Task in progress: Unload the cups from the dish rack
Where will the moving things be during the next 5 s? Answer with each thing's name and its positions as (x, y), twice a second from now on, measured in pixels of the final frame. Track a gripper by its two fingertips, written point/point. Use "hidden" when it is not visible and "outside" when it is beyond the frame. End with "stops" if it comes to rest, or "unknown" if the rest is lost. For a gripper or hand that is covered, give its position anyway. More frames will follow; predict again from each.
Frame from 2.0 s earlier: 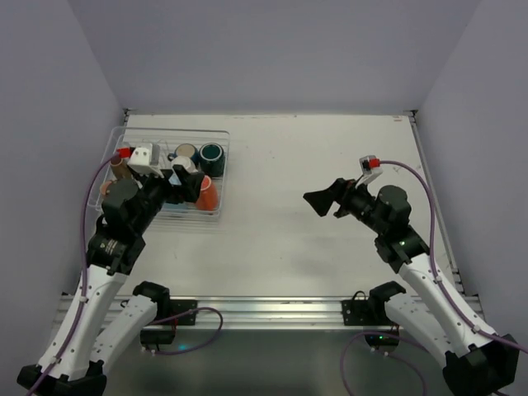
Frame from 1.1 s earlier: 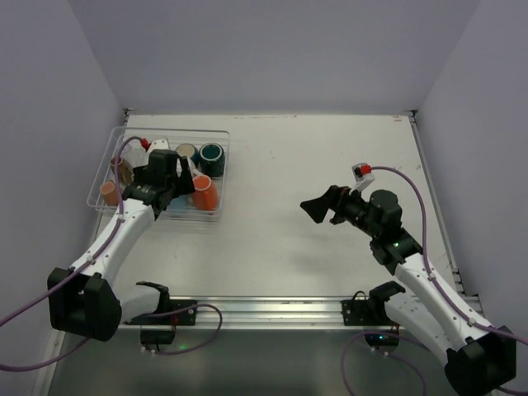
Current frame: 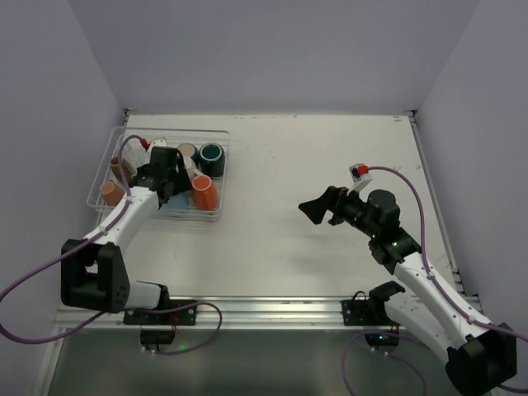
light blue mug: (175, 196) (175, 196) (172, 193) (198, 172) (224, 163) (237, 169) (253, 178) (268, 162) (281, 162) stops
robot's left gripper: (159, 192)/(183, 184) (155, 192)/(179, 183) (152, 188)/(176, 179) (169, 167)/(192, 160) (208, 156)/(222, 156) (224, 166)/(233, 168) (219, 163)/(234, 167) (177, 173)/(205, 173) (174, 183)/(203, 183) (177, 186)/(205, 186) (183, 188)/(210, 187)
robot's right gripper: (300, 205)/(318, 202) (297, 207)/(314, 203) (286, 204)/(302, 201) (259, 196)/(269, 192) (250, 178)/(257, 175) (241, 175)/(243, 173) (250, 182)/(250, 181) (261, 146)/(263, 146) (275, 166)/(277, 165) (274, 165)/(276, 164) (271, 157)/(282, 152)

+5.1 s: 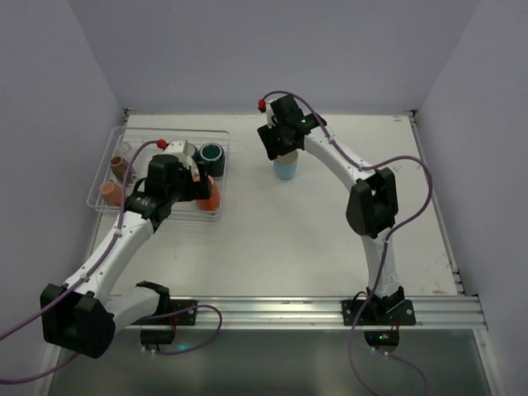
orange mug: (205, 193) (205, 193) (206, 193) (204, 192) (198, 190) (204, 174) (224, 175) (231, 178) (240, 180) (276, 169) (330, 137)
robot's left gripper: (183, 187)/(211, 186) (188, 188)/(216, 182) (191, 187)/(218, 182) (192, 186)/(213, 182) (181, 181)/(204, 175) (188, 166)/(209, 161) (210, 165)/(225, 163) (219, 169)/(230, 167) (223, 169)/(232, 167) (188, 160)/(214, 161) (183, 183)/(212, 186)
robot's right gripper: (270, 155)/(283, 149) (270, 143)/(295, 130) (272, 145)/(296, 131) (269, 152)/(292, 138) (261, 168)/(277, 161) (246, 174)/(250, 174) (243, 176)/(244, 179) (240, 177)/(238, 178) (240, 177)/(239, 177) (271, 166)/(271, 166) (321, 136)/(323, 136)

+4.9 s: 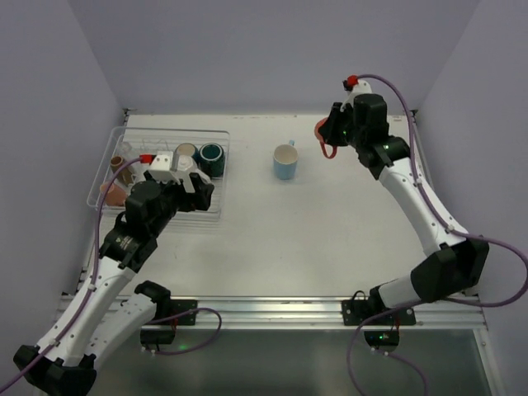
orange mug: (332, 133) (325, 150) (320, 166) stops
white mug: (186, 173) (186, 173) (186, 173) (186, 173) (187, 175) (187, 176) (186, 178) (179, 177) (202, 161) (213, 165) (223, 169)
robot's left gripper: (183, 183)/(212, 185) (180, 182)/(209, 185) (174, 184)/(204, 184) (168, 179)/(197, 173) (168, 173)/(196, 163) (171, 175)/(197, 166) (170, 178)/(192, 169) (166, 178)/(188, 168) (187, 160)/(205, 156) (207, 161)/(218, 162) (215, 167)/(223, 169)
robot's right gripper: (320, 130)/(321, 130) (314, 157)/(316, 157) (310, 165)/(311, 165) (300, 157)/(324, 155) (303, 164)/(328, 161) (293, 166)/(315, 161) (283, 175)/(304, 168) (262, 182)/(279, 175) (247, 172)/(258, 174) (239, 170)/(243, 174) (233, 168)/(233, 169)

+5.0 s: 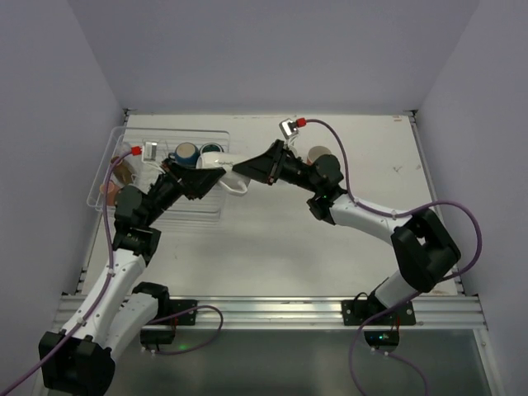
white mug: (223, 169) (234, 173) (307, 144) (365, 148) (355, 165) stops
robot's left gripper: (216, 167)/(223, 169) (216, 167)/(225, 171) (184, 161)/(210, 165) (187, 186)/(214, 193) (187, 188)/(215, 195) (188, 188)/(216, 194) (189, 178)/(217, 174) (197, 152)/(223, 144) (199, 153)/(225, 148) (196, 152)/(222, 146) (195, 155)/(220, 149)
robot's right gripper: (233, 168)/(233, 169) (240, 172)/(239, 172) (283, 151)/(284, 151) (356, 144)/(358, 144) (345, 162)/(346, 162) (339, 151)/(355, 153) (338, 143)/(361, 148) (318, 179)/(337, 181) (315, 179)/(333, 179) (313, 180)/(331, 180) (310, 180)/(327, 180)

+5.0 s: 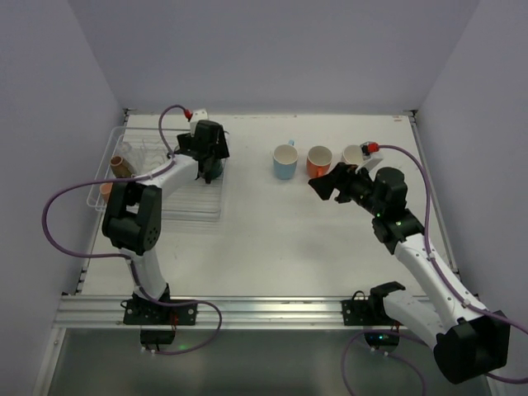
dark green mug: (211, 163) (207, 173) (200, 183) (203, 181) (221, 161) (242, 169) (247, 176) (279, 195) (282, 199) stops
wire dish rack: (163, 174) (161, 177) (158, 183) stops
robot's left gripper: (195, 155)/(220, 149) (191, 167)/(214, 161) (181, 178)/(205, 171) (184, 175)/(208, 167) (202, 154)/(220, 148) (226, 161)/(234, 157) (232, 167)/(236, 164) (181, 156)/(205, 150) (174, 173)/(202, 164) (177, 167)/(203, 159) (174, 170)/(199, 163)
robot's right gripper: (310, 180)/(327, 180) (305, 182)/(321, 181) (271, 196)/(285, 192) (251, 186)/(264, 182) (245, 180)/(255, 177) (244, 180)/(250, 175) (242, 182)/(242, 182) (265, 198)/(267, 198) (275, 205)/(276, 204) (271, 209)/(273, 208) (265, 211)/(279, 204)

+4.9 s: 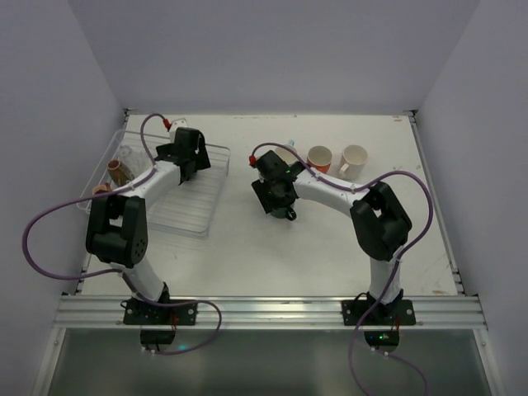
dark blue mug: (187, 168) (185, 167) (185, 167) (189, 165) (201, 156) (219, 162) (231, 166) (242, 169) (288, 193) (325, 211) (323, 212)
robot's left gripper: (174, 169)/(200, 162) (171, 169)/(196, 162) (171, 166)/(195, 161) (173, 165)/(196, 158) (190, 159)/(210, 151) (216, 166)/(224, 158) (235, 173)/(238, 166) (239, 175)/(239, 166) (217, 160)/(229, 157) (207, 186)/(220, 184) (216, 193)/(221, 193)
robot's right gripper: (267, 210)/(278, 205) (260, 207)/(284, 195) (258, 209)/(281, 197) (254, 205)/(276, 194) (246, 196)/(261, 190) (234, 188)/(244, 177) (230, 185)/(237, 173) (233, 183)/(233, 182) (275, 196)/(277, 196) (311, 212)/(313, 212) (310, 215)/(312, 215)

